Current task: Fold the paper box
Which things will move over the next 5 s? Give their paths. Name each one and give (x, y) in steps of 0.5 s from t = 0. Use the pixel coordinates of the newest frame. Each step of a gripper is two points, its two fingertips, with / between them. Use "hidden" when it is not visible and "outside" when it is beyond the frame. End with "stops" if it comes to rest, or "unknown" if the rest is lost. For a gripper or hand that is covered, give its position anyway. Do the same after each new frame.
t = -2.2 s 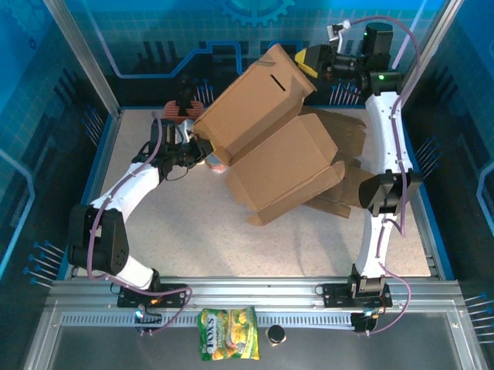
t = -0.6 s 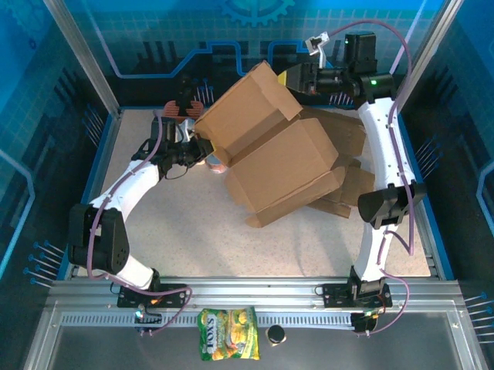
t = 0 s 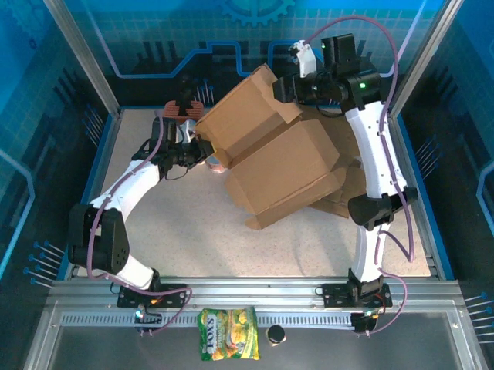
brown cardboard box: (269, 144) (270, 145) (273, 148) (279, 157) (283, 174) (288, 191) (289, 200) stops
robot's left gripper: (215, 150)/(215, 150) (216, 151)/(216, 151) (218, 148)/(219, 148) (224, 149)/(224, 149) (229, 166)/(229, 166) (241, 183)/(241, 183) stops
robot's right gripper: (272, 90)/(284, 87) (276, 97)/(289, 92) (297, 94)/(298, 94) (306, 101)/(307, 100) (309, 127)/(310, 127) (320, 155)/(321, 155) (320, 158)/(321, 158) stops

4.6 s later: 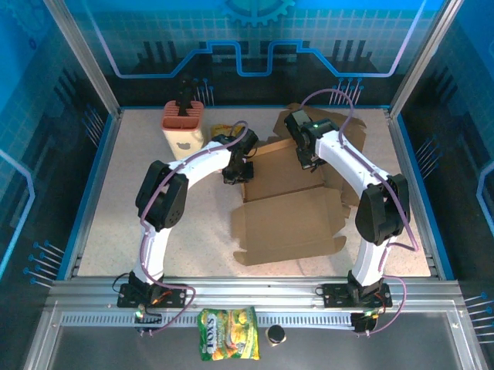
brown cardboard box: (286, 200) (286, 200) (285, 200) (286, 199) (288, 195) (280, 175) (278, 175) (272, 175) (266, 174) (259, 176) (263, 176)
robot's left gripper: (242, 182)/(243, 182) (241, 183)/(242, 183) (238, 182)/(245, 182) (242, 162)/(260, 160) (226, 162)/(244, 159) (217, 206)/(234, 192) (238, 195)/(243, 190) (238, 173)/(238, 173) (229, 161)/(229, 161) (224, 156)/(224, 156) (228, 156)/(228, 156)
robot's right gripper: (319, 160)/(320, 159) (318, 161)/(320, 160) (319, 162)/(320, 161) (326, 166)/(327, 166) (339, 183)/(340, 184) (334, 178)/(335, 179) (331, 181)/(332, 182) (321, 179)/(326, 184) (304, 170)/(317, 182) (294, 155)/(310, 152) (278, 134)/(294, 128)

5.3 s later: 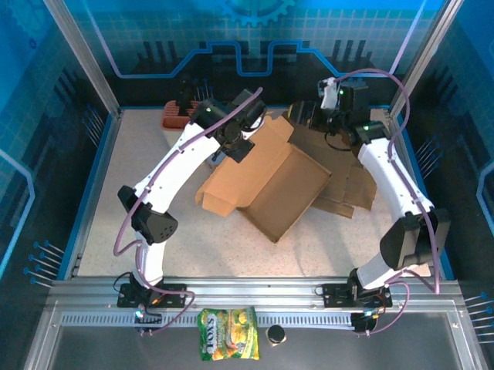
brown cardboard box: (265, 177) (268, 176) (272, 180) (266, 180) (266, 180) (267, 181) (265, 184) stops
robot's left gripper: (234, 149)/(234, 149) (249, 145)/(249, 145) (256, 145)/(256, 145) (256, 132)/(268, 152) (189, 155)/(212, 164) (169, 179)/(182, 172) (192, 165)/(199, 156) (205, 164)/(213, 154) (208, 170)/(212, 159) (212, 171)/(212, 162) (216, 168)/(215, 162)
robot's right gripper: (289, 112)/(300, 116) (300, 116)/(304, 133) (300, 129)/(301, 141) (299, 148)/(299, 149) (307, 149)/(307, 150) (307, 153)/(307, 154) (307, 157)/(307, 158) (309, 162)/(309, 163) stops

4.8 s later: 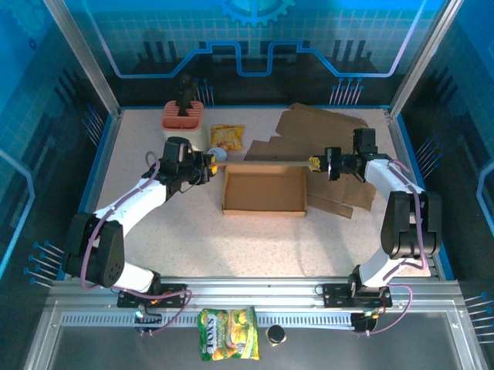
brown cardboard box: (264, 188) (265, 188) (265, 187) (266, 187) (265, 186) (265, 183) (266, 180) (267, 177) (268, 174) (266, 177) (271, 185)
robot's left gripper: (216, 166)/(216, 161) (203, 173)/(205, 163) (201, 176)/(213, 179) (203, 169)/(216, 181) (215, 161)/(222, 168) (218, 165)/(221, 168) (222, 162)/(222, 162) (223, 153)/(224, 153) (223, 149)/(224, 149) (222, 166)/(223, 166) (228, 172)/(228, 172)
robot's right gripper: (308, 163)/(308, 164) (308, 164)/(308, 165) (309, 161)/(309, 162) (309, 162)/(309, 163) (309, 162)/(309, 163) (309, 162)/(309, 162) (308, 158)/(308, 159) (307, 156)/(307, 157) (309, 150)/(309, 151) (305, 157)/(305, 158) (304, 159)/(304, 167)

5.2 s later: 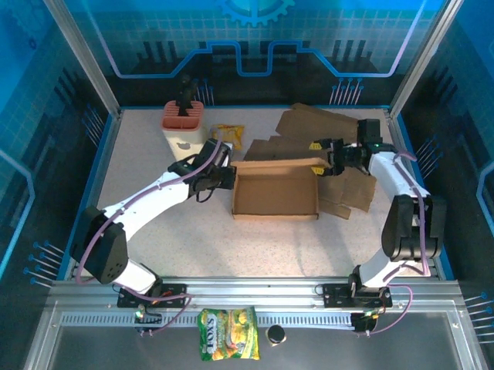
robot's left gripper: (230, 177)/(230, 177) (232, 178)/(232, 178) (231, 178)/(231, 178) (233, 174)/(233, 174) (235, 173)/(236, 173) (236, 174)/(237, 174) (235, 167)/(236, 167) (235, 167)/(235, 167) (233, 164)/(233, 164) (232, 164)/(233, 164) (235, 176)/(236, 176)
robot's right gripper: (310, 150)/(312, 167) (324, 162)/(333, 186) (338, 162)/(348, 176) (324, 156)/(333, 170) (319, 160)/(327, 174) (310, 163)/(317, 178) (324, 159)/(331, 174) (316, 165)/(322, 181) (313, 160)/(316, 175) (314, 157)/(316, 168) (314, 166)/(317, 174)

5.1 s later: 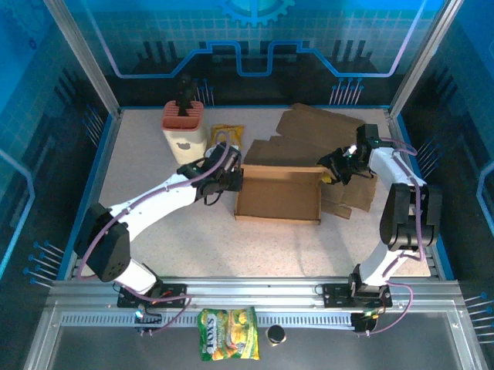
brown cardboard box: (279, 193) (283, 201) (284, 201) (279, 201) (273, 201) (272, 202) (270, 202) (265, 205) (260, 208) (257, 208) (254, 204)
robot's left gripper: (236, 179)/(237, 179) (241, 189)/(241, 189) (239, 194)/(239, 194) (229, 199)/(229, 199) (216, 212)/(227, 214) (206, 213)/(223, 211) (221, 198)/(234, 197) (225, 194)/(234, 194) (216, 206)/(221, 206) (216, 206)/(218, 206) (212, 205)/(213, 205)
robot's right gripper: (315, 169)/(319, 176) (317, 178)/(326, 187) (318, 178)/(331, 191) (303, 190)/(319, 203) (304, 202)/(317, 212) (303, 206)/(316, 213) (301, 207)/(313, 212) (299, 205)/(310, 208) (290, 205)/(302, 208) (288, 199)/(303, 206) (284, 201)/(299, 209)

